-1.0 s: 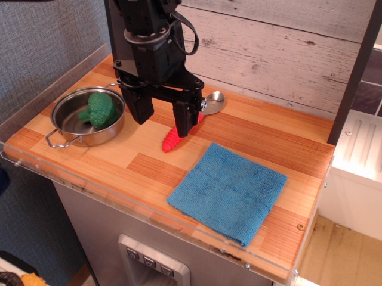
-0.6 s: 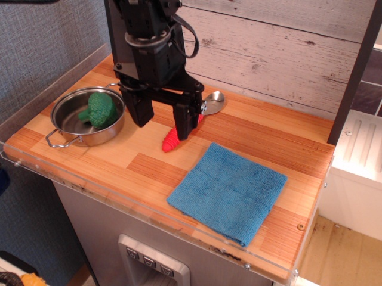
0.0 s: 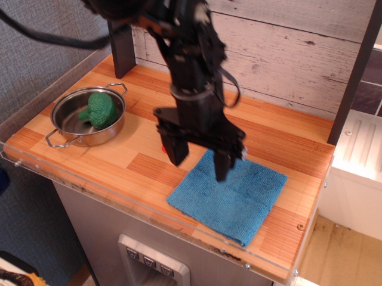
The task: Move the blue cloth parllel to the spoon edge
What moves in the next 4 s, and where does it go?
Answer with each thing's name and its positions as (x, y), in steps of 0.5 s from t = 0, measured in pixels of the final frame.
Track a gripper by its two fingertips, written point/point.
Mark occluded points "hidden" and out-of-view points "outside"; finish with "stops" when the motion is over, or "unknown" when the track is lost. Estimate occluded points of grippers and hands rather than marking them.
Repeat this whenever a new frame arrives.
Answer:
blue cloth: (228, 192) (228, 192) (228, 192) (231, 185) (250, 153) (268, 131) (272, 132) stops
black robot gripper: (178, 165)/(220, 181) (194, 181)/(236, 201) (194, 189)/(232, 211) (197, 188)/(235, 208) (218, 155)/(256, 170) (237, 133)/(275, 146) (247, 113)/(287, 126) (216, 87)/(259, 98) (153, 71)/(195, 83)

